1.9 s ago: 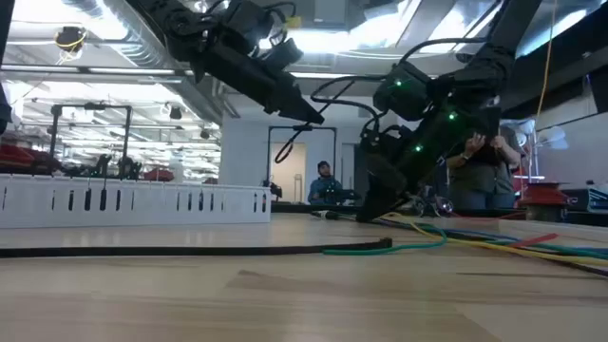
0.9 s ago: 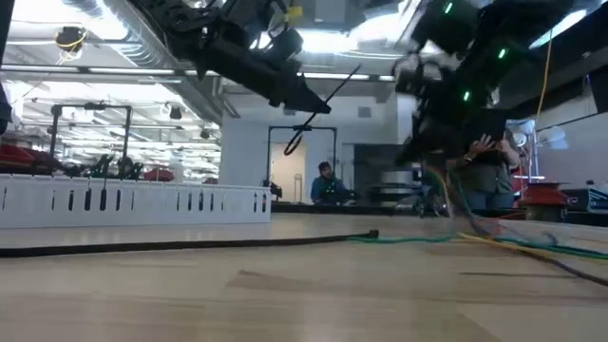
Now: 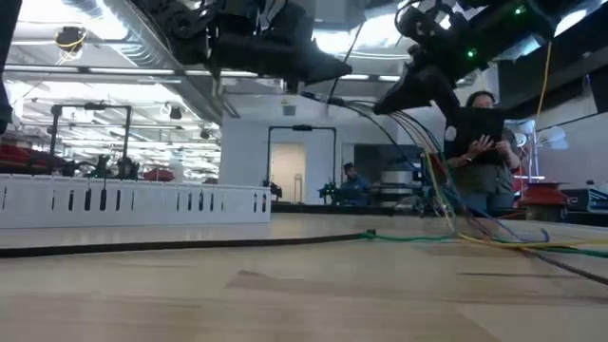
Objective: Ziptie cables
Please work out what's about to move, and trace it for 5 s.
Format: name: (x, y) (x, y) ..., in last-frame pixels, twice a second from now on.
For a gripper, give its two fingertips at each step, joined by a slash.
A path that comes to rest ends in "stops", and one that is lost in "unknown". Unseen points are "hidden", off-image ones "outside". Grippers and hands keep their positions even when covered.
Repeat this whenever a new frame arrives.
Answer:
black zip tie: (343, 66) (375, 63) (375, 76) (379, 82) (378, 81) (379, 80) (377, 92) (372, 115) (372, 127) (372, 126) (372, 122)
bundle of multicolored cables: (454, 193) (450, 193) (447, 199) (445, 202) (445, 203) (445, 204) (447, 211) (452, 223) (456, 230) stops
left gripper: (351, 72)/(351, 68) (388, 51)/(389, 48) (388, 72)/(389, 67) (388, 80)/(389, 75) (392, 76)/(392, 71) (392, 73)/(393, 69) (393, 77)/(394, 72) (382, 93)/(385, 89) (353, 117)/(362, 111) (358, 125)/(363, 120) (370, 127)/(374, 122)
right gripper: (372, 109)/(375, 113) (364, 106)/(367, 111) (369, 114)/(374, 123) (388, 98)/(393, 108) (380, 94)/(383, 100) (366, 106)/(369, 111) (354, 123)/(357, 128) (351, 145)/(354, 151) (356, 165)/(359, 170) stops

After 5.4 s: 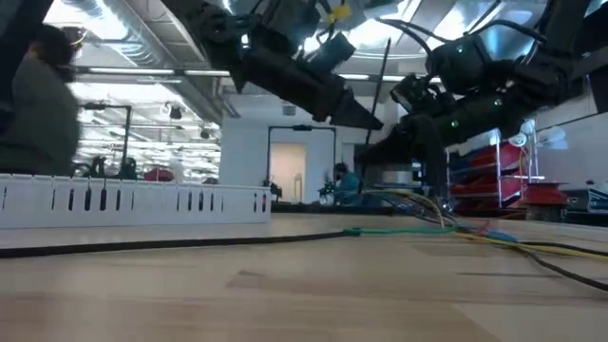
black zip tie: (372, 119) (369, 142) (359, 169) (355, 185) (358, 192) (355, 195) (351, 196) stops
left gripper: (379, 129)/(383, 124) (377, 115)/(380, 111) (369, 101)/(372, 96) (346, 108)/(351, 103) (317, 125)/(324, 120) (310, 158)/(320, 155) (310, 196)/(321, 193) (314, 210)/(326, 208) (326, 207)/(341, 201) (333, 191)/(346, 183) (328, 194)/(341, 189)
right gripper: (354, 158)/(357, 162) (362, 192)/(366, 196) (359, 203)/(363, 207) (355, 184)/(360, 188) (358, 159)/(364, 164) (361, 167)/(367, 171) (364, 183)/(369, 187) (366, 191)/(371, 193) (366, 191)/(371, 194) (363, 188)/(370, 195) (361, 205)/(367, 210)

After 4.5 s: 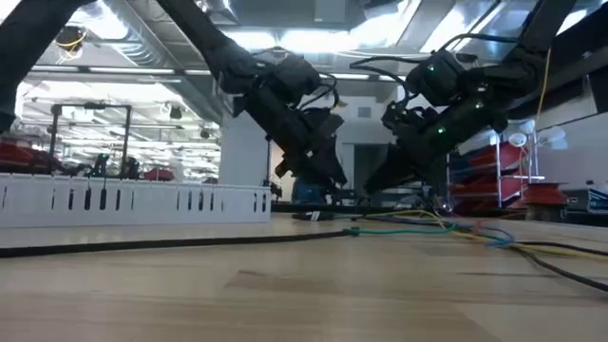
black zip tie: (349, 199) (348, 198) (348, 198) (348, 198) (358, 198) (374, 148) (375, 140) (376, 132) (377, 124) (360, 136) (354, 179)
left gripper: (333, 191)/(346, 182) (328, 194)/(340, 189) (324, 201)/(337, 197) (332, 209)/(353, 200) (355, 212)/(359, 209) (373, 156)/(377, 151) (374, 147)/(377, 143) (375, 139)/(378, 134) (375, 131)/(378, 126) (346, 123)/(356, 119) (333, 159)/(341, 154)
right gripper: (363, 188)/(370, 195) (361, 206)/(367, 210) (359, 219)/(366, 222) (359, 219)/(366, 222) (360, 219)/(366, 221) (380, 181)/(385, 185) (368, 190)/(374, 194) (357, 199)/(363, 204) (346, 208)/(351, 213) (345, 204)/(350, 209) (379, 163)/(385, 169)

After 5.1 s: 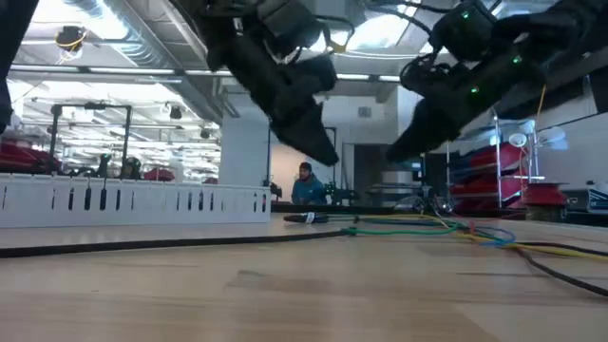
black zip tie: (177, 242) (177, 242) (177, 242) (186, 238) (195, 235) (247, 163) (299, 92) (325, 104) (331, 95) (338, 93) (355, 96)
left gripper: (331, 165)/(338, 160) (317, 187)/(324, 182) (315, 179)/(322, 173) (310, 209)/(318, 205) (304, 240)/(313, 237) (330, 151)/(338, 147) (357, 62)/(362, 57) (380, 63)/(384, 57) (384, 49)/(387, 43) (383, 50)/(386, 44) (370, 78)/(376, 70)
right gripper: (385, 156)/(391, 162) (377, 141)/(385, 161) (376, 160)/(399, 122) (389, 176)/(410, 158) (401, 193)/(421, 195) (395, 135)/(407, 132) (389, 77)/(394, 69) (379, 49)/(384, 34) (382, 36)/(385, 27) (383, 29)/(384, 24) (377, 44)/(379, 39)

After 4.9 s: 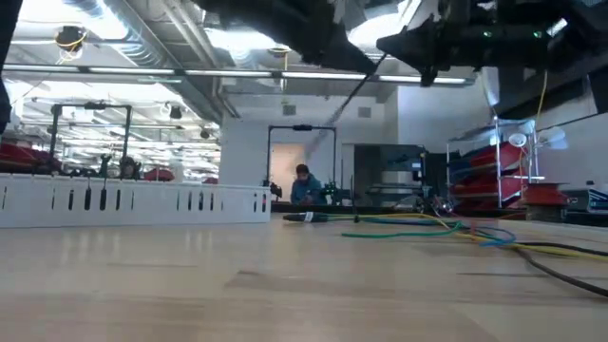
black zip tie: (351, 97) (373, 94) (391, 99) (389, 130) (394, 132) (409, 101) (400, 82) (379, 75) (365, 69) stops
left gripper: (371, 74)/(376, 67) (366, 93)/(376, 80) (366, 112)/(379, 94) (382, 128)/(398, 109) (392, 126)/(409, 109) (407, 110)/(414, 100) (402, 90)/(405, 84) (383, 74)/(386, 68) (366, 77)/(368, 71) (359, 87)/(361, 82) (358, 95)/(359, 89)
right gripper: (376, 45)/(378, 40) (380, 42)/(383, 38) (382, 43)/(386, 39) (375, 53)/(380, 50) (377, 52)/(382, 48) (379, 61)/(383, 57) (369, 83)/(373, 79) (361, 89)/(364, 86) (356, 80)/(359, 75) (351, 75)/(354, 71) (347, 73)/(350, 69)

